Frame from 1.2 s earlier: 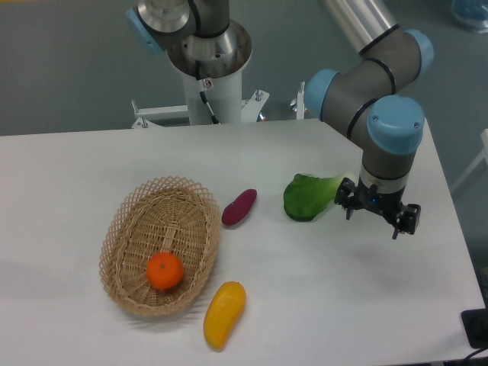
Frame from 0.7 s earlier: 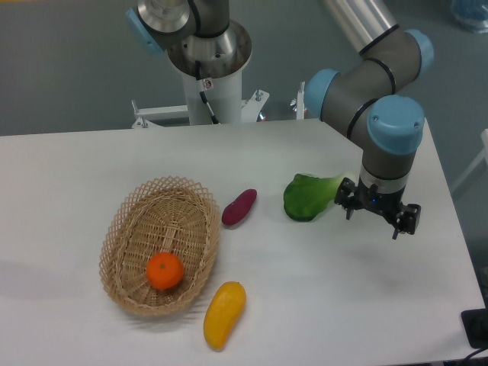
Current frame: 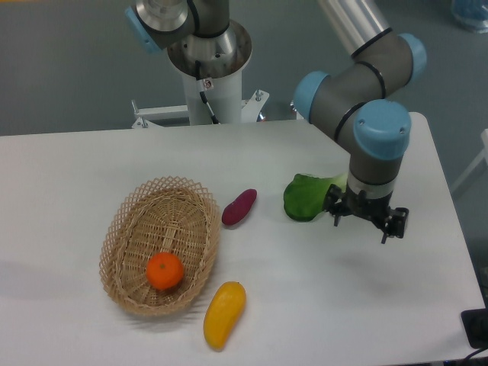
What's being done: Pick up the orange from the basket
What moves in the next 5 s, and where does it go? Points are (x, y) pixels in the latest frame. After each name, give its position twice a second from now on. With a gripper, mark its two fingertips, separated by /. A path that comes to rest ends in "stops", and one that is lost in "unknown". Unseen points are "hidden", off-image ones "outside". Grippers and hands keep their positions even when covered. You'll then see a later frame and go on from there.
orange: (165, 271) (165, 271) (165, 271) (165, 271) (165, 271) (165, 272) (164, 273) (167, 274) (201, 269) (248, 259) (295, 248)
gripper: (384, 239)/(340, 223) (337, 253)/(293, 244) (272, 269)/(227, 259) (221, 274)/(177, 262) (184, 271)/(144, 257) (187, 272)/(149, 258) (182, 276)/(152, 264) (176, 274)/(155, 266) (208, 270)/(186, 262) (269, 258)/(245, 250) (310, 250)/(286, 240)

